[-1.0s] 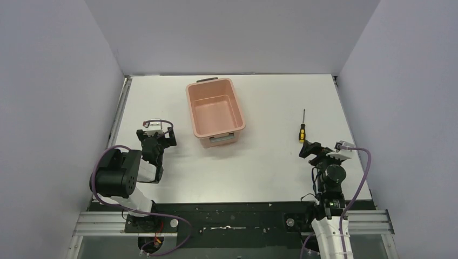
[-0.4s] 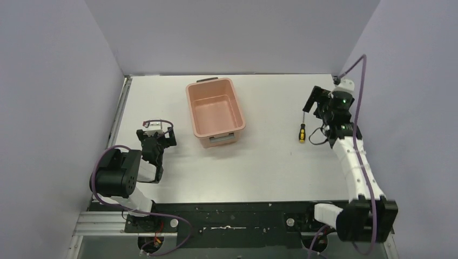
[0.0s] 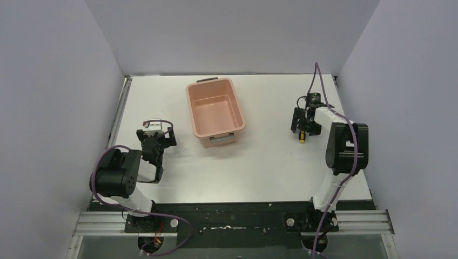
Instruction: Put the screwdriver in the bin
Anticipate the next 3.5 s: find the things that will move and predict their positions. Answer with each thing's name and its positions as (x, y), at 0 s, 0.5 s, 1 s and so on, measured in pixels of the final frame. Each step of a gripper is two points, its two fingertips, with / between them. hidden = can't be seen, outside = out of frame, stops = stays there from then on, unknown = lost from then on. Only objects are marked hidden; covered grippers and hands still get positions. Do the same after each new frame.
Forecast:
black and yellow screwdriver: (303, 127) (306, 120) (291, 79) (219, 96) hidden (218, 122) stops
right gripper: (293, 131)/(314, 134) (302, 122)/(308, 123) (287, 81)/(294, 82) (216, 100)/(222, 99) (215, 126)/(222, 124) (211, 122)/(230, 118) (251, 106)/(277, 106) (284, 140)/(311, 144)

